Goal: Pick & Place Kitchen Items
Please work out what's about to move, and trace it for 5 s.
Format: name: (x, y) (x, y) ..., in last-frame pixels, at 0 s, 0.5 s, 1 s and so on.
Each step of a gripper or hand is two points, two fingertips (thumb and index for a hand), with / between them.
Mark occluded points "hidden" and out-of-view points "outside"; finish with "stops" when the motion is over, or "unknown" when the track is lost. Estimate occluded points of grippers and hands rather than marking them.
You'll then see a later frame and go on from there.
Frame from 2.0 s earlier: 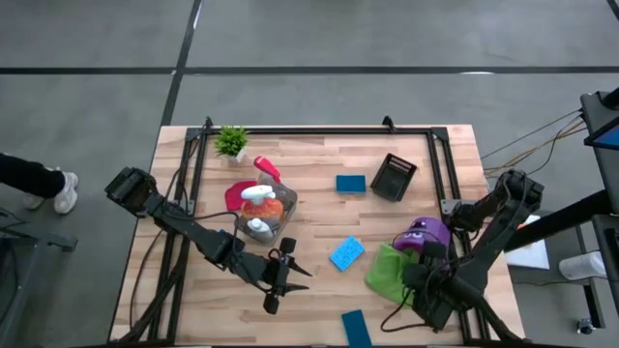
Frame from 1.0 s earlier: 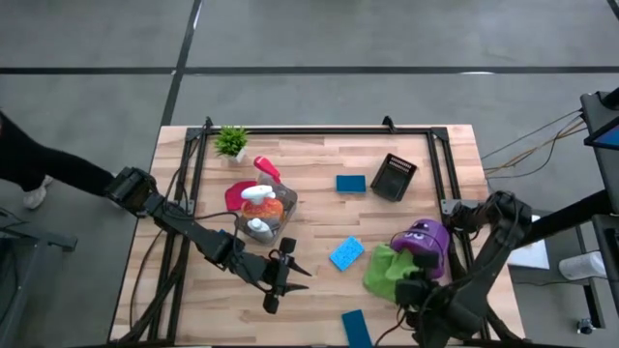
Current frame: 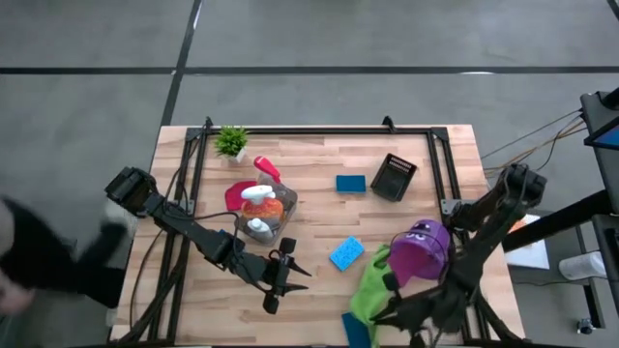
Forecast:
green cloth: (373, 295) (385, 286) (390, 280) (392, 274) stops
robot's right gripper: (371, 323)/(371, 323) (398, 302)/(398, 302) (414, 283)/(414, 283) (419, 270)/(419, 270) (424, 261)/(424, 260) (416, 261)/(419, 250) (411, 264)/(416, 246) (403, 263)/(408, 246) (404, 271)/(408, 252) (400, 285)/(400, 284) (428, 285)/(428, 285)

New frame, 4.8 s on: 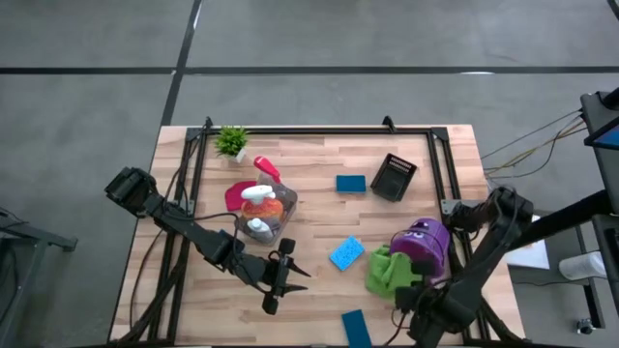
robot's right gripper: (413, 292)/(413, 292) (423, 292)/(423, 292) (412, 290)/(412, 290) (401, 278)/(401, 274) (390, 270)/(389, 246) (410, 258)/(409, 239) (406, 261)/(406, 247) (397, 266)/(395, 243) (399, 252)/(392, 231) (414, 244)/(408, 225) (411, 235)/(410, 234)

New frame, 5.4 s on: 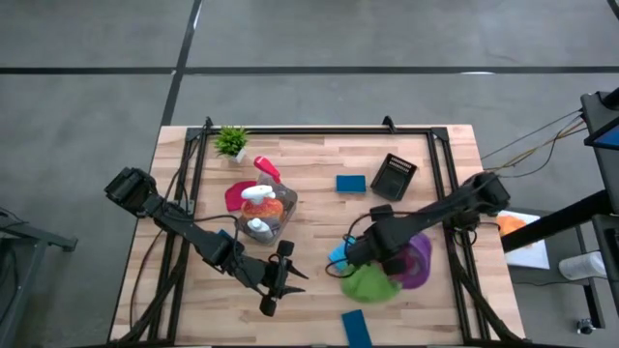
purple plastic bucket: (403, 259) (387, 263) (380, 256) (381, 243) (382, 241) (395, 246) (392, 239) (389, 231) (384, 221) stops
green cloth: (370, 279) (349, 299) stops
purple oval mat: (395, 268) (377, 273) (373, 274) (375, 275) stops
grey cloth: hidden hidden (372, 249) (375, 246) (377, 246) (392, 247) (390, 242) (387, 235) (381, 226) stops
robot's right gripper: (388, 239)/(388, 239) (371, 241)/(371, 241) (372, 233)/(372, 232) (385, 232)/(385, 214) (389, 226)/(389, 214) (403, 218)/(404, 217) (406, 211)/(406, 211) (397, 213)/(397, 203) (382, 213)/(384, 196) (360, 279)/(355, 261) (354, 296)/(349, 280)

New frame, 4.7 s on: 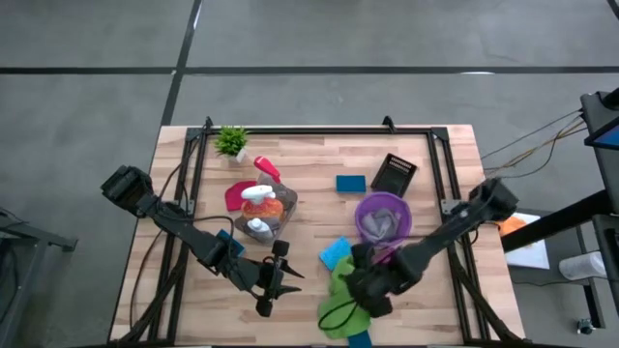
green cloth: (346, 300) (346, 300) (346, 300) (349, 287) (353, 275) (356, 263) (344, 272) (335, 278) stops
purple oval mat: (378, 276) (377, 275) (375, 273) (371, 272) (367, 271) (363, 270) stops
dark blue sponge: (356, 329) (356, 328) (358, 326) (357, 318) (355, 311) (354, 304) stops
robot's right gripper: (359, 290)/(355, 273) (356, 296)/(350, 280) (355, 288)/(354, 288) (356, 281)/(356, 281) (365, 264)/(365, 264) (371, 256)/(371, 256) (362, 262)/(361, 257) (357, 263)/(357, 261) (355, 283)/(351, 266) (356, 282)/(350, 265) (352, 270)/(352, 269)

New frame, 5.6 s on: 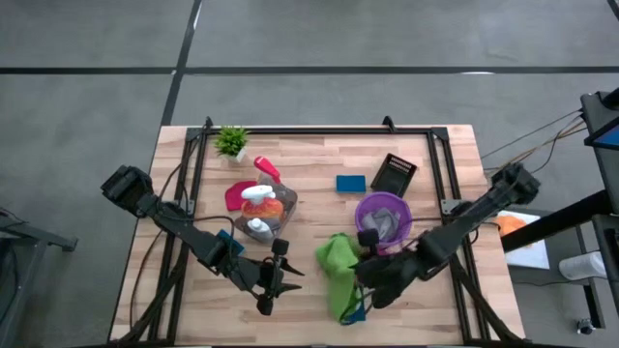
green cloth: (341, 274) (349, 268) (368, 233) (379, 210) (379, 210) (375, 206) (374, 199) (374, 202) (374, 206) (374, 211) (376, 215)
robot's right gripper: (349, 269)/(349, 269) (361, 255)/(361, 255) (391, 201)/(391, 201) (401, 182)/(401, 182) (396, 212)/(396, 212) (381, 229)/(381, 229) (378, 233)/(378, 233) (374, 231)/(374, 230) (378, 236)/(377, 220) (366, 220)/(366, 200) (355, 211)/(355, 193)

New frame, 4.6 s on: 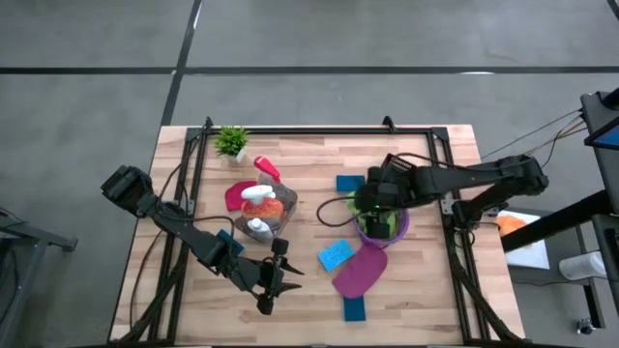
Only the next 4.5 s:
hand on the right: outside outside outside outside outside outside outside (95, 275)/(106, 273) (82, 119)/(94, 124) (35, 34)/(44, 40)
robot's right gripper: (361, 217)/(362, 198) (354, 211)/(354, 193) (352, 207)/(352, 192) (352, 198)/(352, 198) (364, 192)/(364, 192) (365, 200)/(367, 182) (366, 200)/(367, 185) (367, 193)/(367, 192) (373, 189)/(373, 189) (392, 191)/(392, 191)

